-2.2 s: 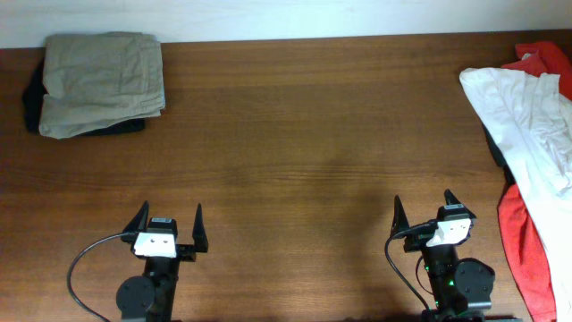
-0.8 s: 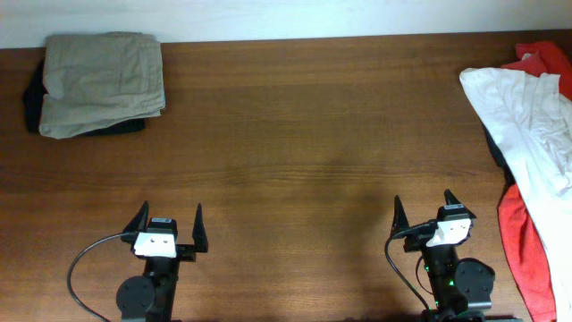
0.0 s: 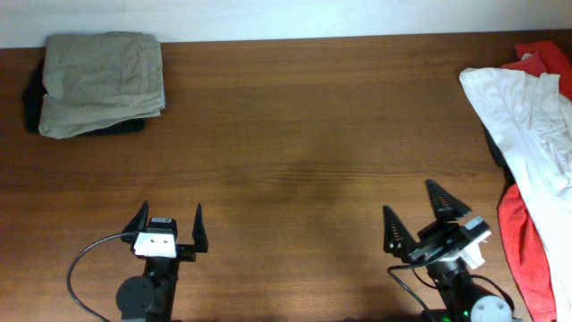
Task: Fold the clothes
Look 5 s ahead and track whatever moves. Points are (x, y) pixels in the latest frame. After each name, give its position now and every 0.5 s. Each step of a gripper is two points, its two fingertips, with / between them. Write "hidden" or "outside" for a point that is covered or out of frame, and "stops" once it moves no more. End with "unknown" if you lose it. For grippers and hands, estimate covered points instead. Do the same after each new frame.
white t-shirt: (537, 152) (537, 152) (537, 152) (537, 152) (521, 152) (438, 151) (355, 151) (289, 150) stops
robot's right gripper: (390, 205)/(430, 180) (493, 59)/(552, 70) (550, 117)/outside (538, 117)/(566, 135) (543, 121)/(557, 130) (550, 105)/(550, 105) (317, 55)/(317, 55) (236, 121)/(263, 113) (390, 133)/(429, 141) (362, 156)/(391, 156) (381, 163)/(381, 163)

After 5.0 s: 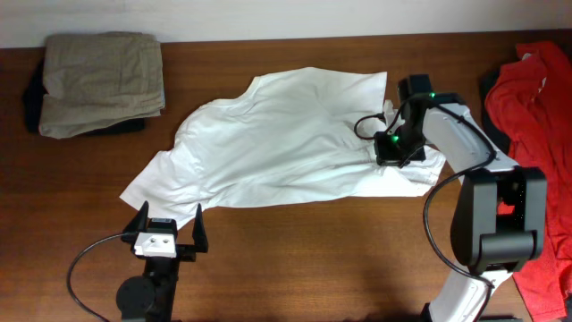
white t-shirt: (289, 150) (289, 156) (289, 162) (289, 162) (289, 162) (289, 162) (289, 162) (268, 150) (252, 199) (265, 100) (285, 95)
robot's left gripper: (145, 205)/(194, 206) (146, 205)/(194, 206) (146, 205)/(195, 206) (161, 182)/(209, 191) (104, 210)/(140, 180) (120, 217)/(148, 193) (127, 205)/(137, 197) (112, 175)/(112, 175) (10, 180)/(10, 180) (79, 53)/(79, 53) (126, 80)/(126, 80)
robot's right gripper: (381, 163)/(381, 163) (386, 193)/(387, 193) (377, 261)/(379, 261) (365, 249)/(366, 249) (364, 247)/(364, 247) (365, 248)/(365, 248) (364, 248)/(365, 248) (377, 185)/(378, 185) (490, 98)/(490, 98) outside (445, 63)/(445, 63)

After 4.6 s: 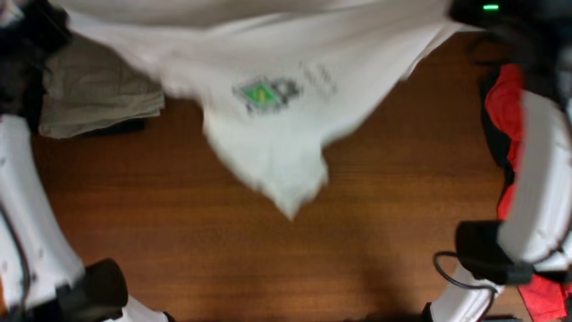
white t-shirt: (268, 72) (289, 101) (310, 130) (286, 155) (284, 148) (282, 140) (290, 160) (299, 179) stops
robot's left gripper: (57, 11)/(57, 11) (163, 120)/(163, 120) (128, 117)/(128, 117) (94, 70)/(94, 70) (37, 38)/(37, 38) (168, 172)/(168, 172) (167, 187)/(167, 187) (157, 203)/(182, 194) (178, 237)/(203, 225) (179, 237)/(207, 224) (179, 233)/(207, 220)
robot's right gripper: outside (415, 90)/(415, 90) (452, 90)/(452, 90) (449, 46)/(449, 46) (500, 14)/(501, 14) (410, 135)/(410, 135) (410, 224)/(418, 225) (390, 195)/(433, 204) (400, 209)/(434, 219) (406, 199)/(432, 205) (419, 200)/(419, 200)

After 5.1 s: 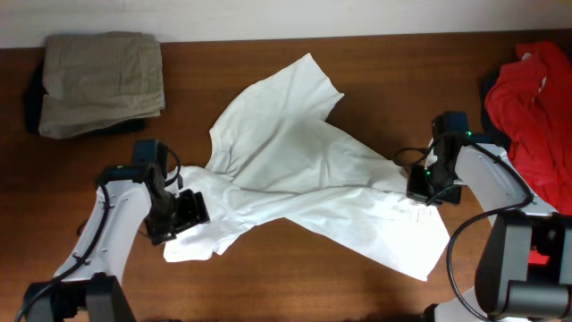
white t-shirt: (299, 179) (299, 179) (299, 179) (281, 182) (262, 185) (292, 124) (272, 51) (280, 103) (284, 137) (286, 152) (290, 162)
robot's left gripper: (174, 233)/(204, 218) (157, 257)/(179, 241) (161, 255)/(178, 243) (168, 240)/(168, 240) (46, 135)/(46, 135) (66, 16)/(66, 16) (46, 5)/(46, 5) (188, 163)/(188, 163) (187, 211)/(187, 211) (181, 250)/(181, 250) (163, 260)/(205, 236)
robot's right gripper: (419, 200)/(419, 200) (418, 193)/(419, 193) (418, 193)/(419, 193) (427, 171)/(428, 172) (530, 89)/(530, 89) outside outside (407, 133)/(408, 133) (432, 157)/(432, 157) (466, 184)/(466, 184) (435, 191)/(478, 211)

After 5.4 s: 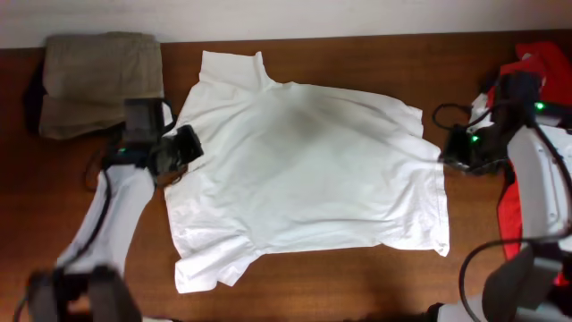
white t-shirt: (294, 170) (294, 170) (294, 170) (294, 170) (289, 169) (285, 168) (288, 168) (301, 166) (314, 165) (314, 165) (300, 165)
robot's left gripper: (190, 143)/(190, 143) (178, 142)/(178, 142) (160, 142)/(160, 142) (173, 124)/(173, 124) (181, 133)/(181, 133) (149, 122)/(164, 118) (162, 120)/(200, 112) (163, 121)/(200, 113) (164, 133)/(201, 124) (219, 123)/(220, 123) (219, 143)/(219, 143)
robot's right gripper: (438, 159)/(448, 163) (405, 167)/(417, 171) (405, 167)/(417, 171) (404, 168)/(415, 171) (403, 170)/(414, 173) (405, 151)/(414, 154) (408, 100)/(409, 100) (405, 110)/(405, 110) (456, 86)/(456, 86) (435, 120)/(436, 120) (438, 135)/(439, 135)

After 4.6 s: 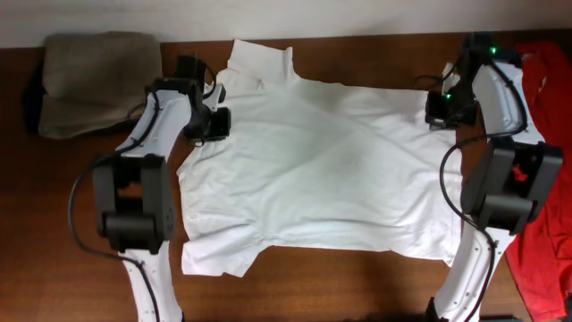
white t-shirt: (314, 165) (297, 165) (286, 165) (286, 165) (286, 165) (286, 165) (286, 165) (286, 165) (286, 165) (288, 166) (289, 148)
robot's left gripper: (222, 133)/(222, 133) (213, 143)/(213, 143) (157, 112)/(197, 104) (154, 106)/(198, 98) (104, 187)/(159, 163) (153, 266)/(191, 237) (138, 263)/(174, 240) (171, 243)/(171, 243) (171, 243)/(171, 243) (172, 245)/(172, 245) (164, 202)/(164, 202)
robot's right gripper: (431, 126)/(432, 127) (445, 134)/(446, 134) (477, 67)/(491, 73) (409, 55)/(451, 65) (424, 128)/(475, 141) (405, 171)/(451, 185) (401, 170)/(445, 184) (419, 204)/(457, 228) (406, 245)/(431, 267) (417, 253)/(418, 253) (434, 210)/(435, 210)

